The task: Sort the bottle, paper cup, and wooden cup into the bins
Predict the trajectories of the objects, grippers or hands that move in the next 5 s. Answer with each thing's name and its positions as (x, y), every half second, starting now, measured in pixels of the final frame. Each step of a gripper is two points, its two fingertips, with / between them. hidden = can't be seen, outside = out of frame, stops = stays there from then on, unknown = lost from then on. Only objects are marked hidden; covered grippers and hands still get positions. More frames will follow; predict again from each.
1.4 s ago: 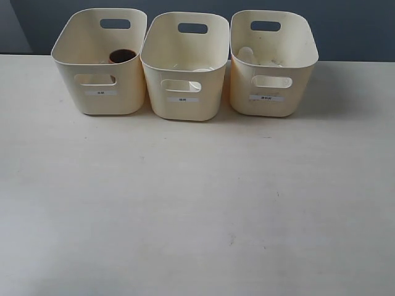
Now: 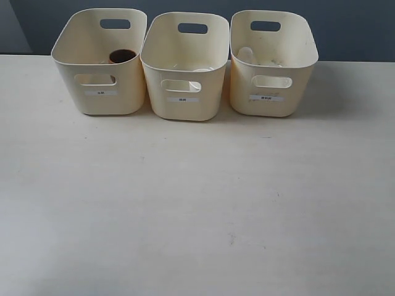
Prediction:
robot's right gripper: outside (387, 153)/(387, 153) (366, 177)/(366, 177) outside outside outside outside outside outside outside outside

